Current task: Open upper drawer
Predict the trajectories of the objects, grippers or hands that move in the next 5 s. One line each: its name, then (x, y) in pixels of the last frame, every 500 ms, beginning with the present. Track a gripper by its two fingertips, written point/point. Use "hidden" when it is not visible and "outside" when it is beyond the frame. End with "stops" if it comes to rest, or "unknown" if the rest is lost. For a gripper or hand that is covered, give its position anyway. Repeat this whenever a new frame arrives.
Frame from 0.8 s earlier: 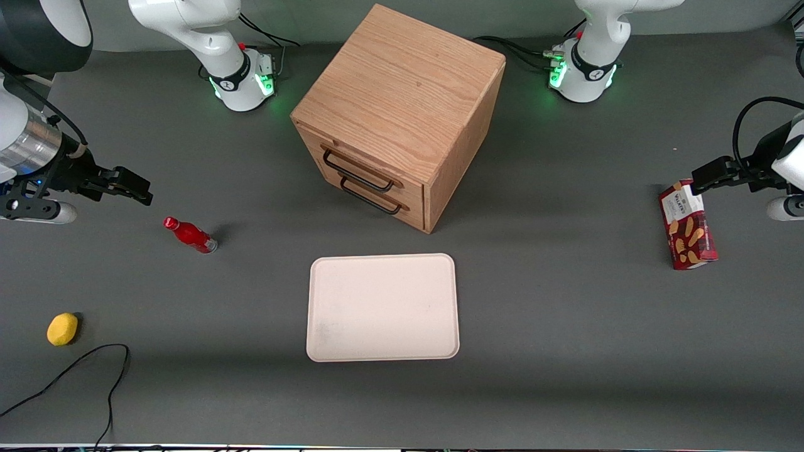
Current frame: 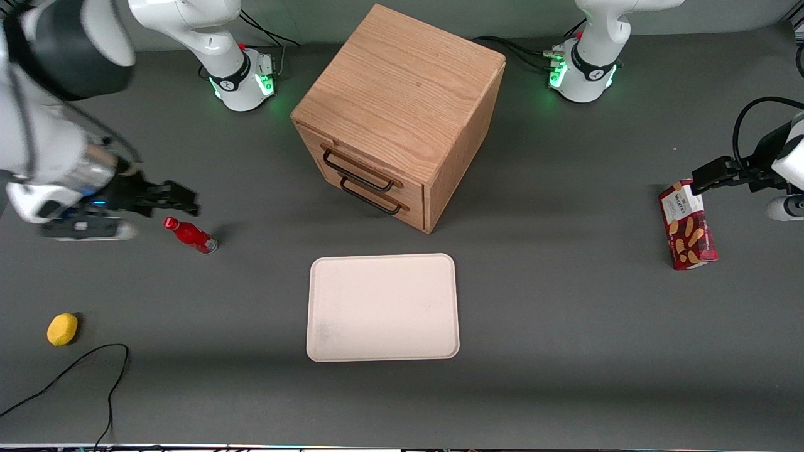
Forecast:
upper wooden drawer with black handle: (387, 128) (387, 128) (387, 128) (387, 128) (387, 128) (383, 135) (367, 159) (352, 183) (345, 194) (340, 202) (335, 209)
gripper: (155, 213)/(198, 212) (237, 203)/(277, 178) (307, 190)/(335, 156) (327, 199)/(351, 166) (340, 207)/(363, 176) (335, 217)/(358, 186) (300, 247)/(325, 215) (280, 269)/(308, 238) (262, 278)/(291, 247) (260, 282)/(289, 251) (247, 291)/(278, 260)

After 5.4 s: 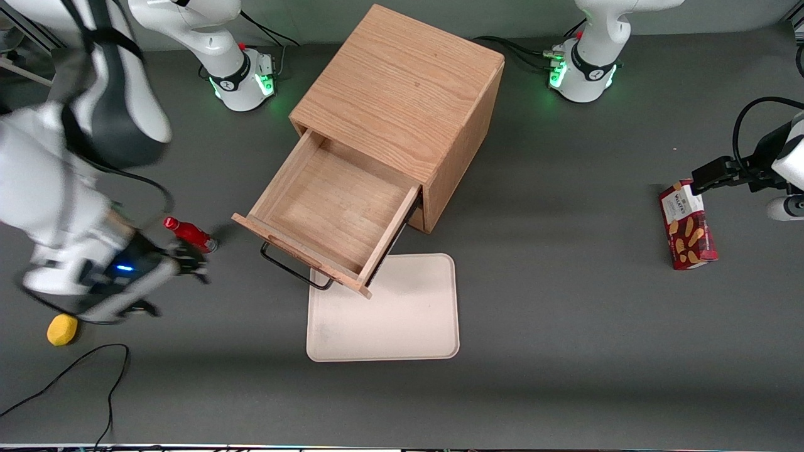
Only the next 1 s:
gripper: (160, 312)/(205, 283) (83, 242)/(131, 231) (76, 202)/(123, 205)

